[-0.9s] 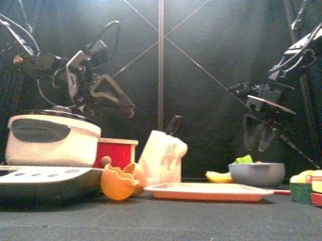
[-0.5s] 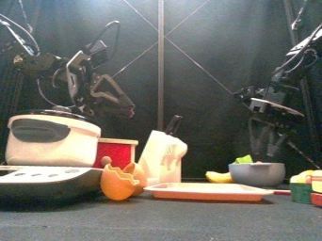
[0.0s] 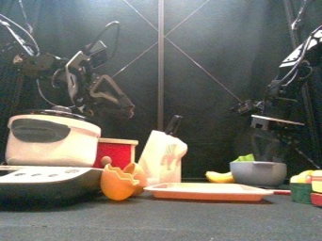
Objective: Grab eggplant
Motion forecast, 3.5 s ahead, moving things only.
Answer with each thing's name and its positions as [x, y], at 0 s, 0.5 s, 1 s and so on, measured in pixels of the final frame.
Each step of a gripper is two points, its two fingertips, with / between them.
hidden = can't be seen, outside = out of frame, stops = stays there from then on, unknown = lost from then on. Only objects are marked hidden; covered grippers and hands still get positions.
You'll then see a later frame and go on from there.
purple eggplant: hidden hidden hidden hidden hidden hidden [277, 165] [283, 159]
gray bowl: [259, 174] [257, 174] [256, 174] [257, 174] [258, 174] [257, 174] [260, 174] [265, 174]
robot's right gripper: [258, 165]/[274, 164] [255, 168]/[271, 167] [254, 168]/[269, 167] [261, 164]/[275, 163] [259, 174]/[273, 171] [258, 174]/[271, 172] [262, 162]/[274, 161] [267, 158]/[279, 157]

